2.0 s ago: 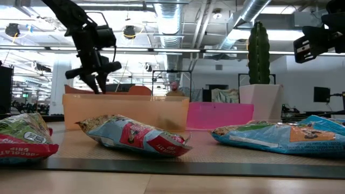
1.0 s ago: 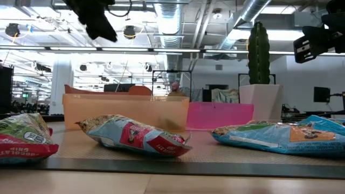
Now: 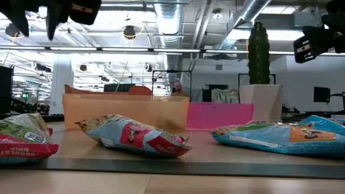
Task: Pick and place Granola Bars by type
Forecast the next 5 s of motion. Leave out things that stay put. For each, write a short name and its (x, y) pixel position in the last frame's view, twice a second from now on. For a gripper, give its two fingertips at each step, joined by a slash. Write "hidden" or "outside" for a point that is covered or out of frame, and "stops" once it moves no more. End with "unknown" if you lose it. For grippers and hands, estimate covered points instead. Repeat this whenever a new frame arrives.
green and red chocolate chip granola bar: (23, 138) (23, 138) (23, 138) (22, 138) (22, 138) (59, 100) (105, 53) (171, 10) (210, 9) (207, 24) (211, 42)
robot's left gripper: (49, 36)/(29, 33) (42, 50)/(10, 48) (55, 75)/(0, 77) (34, 124)/outside (38, 143)/outside (21, 143)/(12, 145) (80, 71)/(77, 72) (175, 11)/(174, 11) (212, 9)/(212, 9) (206, 25)/(206, 24) (204, 35)/(205, 35)

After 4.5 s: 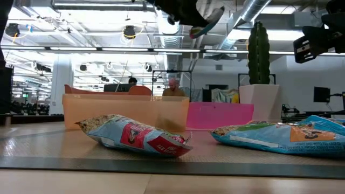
green and red chocolate chip granola bar: (207, 24) (211, 42) (216, 61) (219, 76) (217, 80) (218, 116) (218, 123) stops
robot's left gripper: (206, 25)/(206, 24) (204, 35)/(205, 35) (217, 60)/(218, 60) (217, 78)/(218, 77) (216, 80)/(216, 79) (214, 81)/(218, 79) (213, 69)/(217, 66) (196, 52)/(200, 49) (160, 48)/(161, 42) (87, 54)/(72, 46) (66, 57)/(42, 54)

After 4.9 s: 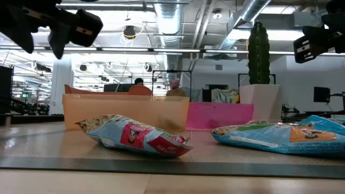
blue and red granola bar: (135, 136) (135, 136) (135, 136) (135, 136) (135, 136) (135, 137) (159, 109) (185, 81) (214, 54) (225, 39) (209, 53)
robot's left gripper: (61, 55)/(37, 51) (93, 70)/(69, 69) (117, 83)/(90, 85) (130, 106)/(104, 111) (134, 127)/(108, 133) (139, 137)/(115, 144) (135, 124)/(134, 124) (184, 82)/(182, 82) (220, 55)/(220, 55) (225, 40)/(225, 40) (209, 52)/(210, 52)

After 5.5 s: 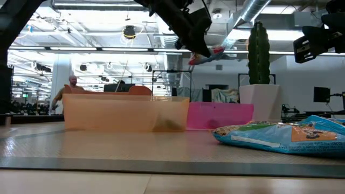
blue and red granola bar: (207, 56) (209, 75) (211, 94) hidden hidden hidden hidden hidden hidden hidden hidden
robot's left gripper: (208, 55)/(208, 55) (210, 86)/(210, 86) (212, 93)/(213, 93) (210, 94)/(213, 93) (214, 79)/(217, 77) (218, 34)/(220, 31) (203, 21)/(204, 17) (128, 54)/(127, 51) (98, 59)/(94, 55) (92, 49)/(89, 45) (91, 40)/(88, 37)

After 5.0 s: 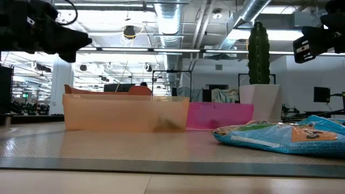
robot's left gripper: (91, 40)/(88, 37) (91, 49)/(88, 45) stops
robot's right gripper: (320, 22)/(303, 31) (320, 22)/(303, 31) outside/(302, 11) (289, 7)/(281, 20) (270, 22)/(269, 34) (274, 34)/(273, 47) (295, 50)/(291, 62) outside/(336, 66) outside outside outside

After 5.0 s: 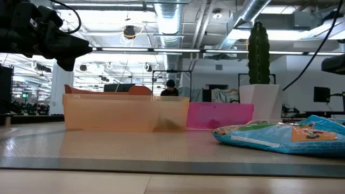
blue and red granola bar: hidden hidden hidden hidden hidden hidden (185, 12) (185, 32) (194, 43) (202, 54) (209, 63)
robot's right gripper: outside outside outside outside outside outside (179, 13)/(179, 15) (180, 33)/(181, 34) (182, 38)/(182, 39) (201, 66)/(201, 65) (211, 65)/(210, 64)

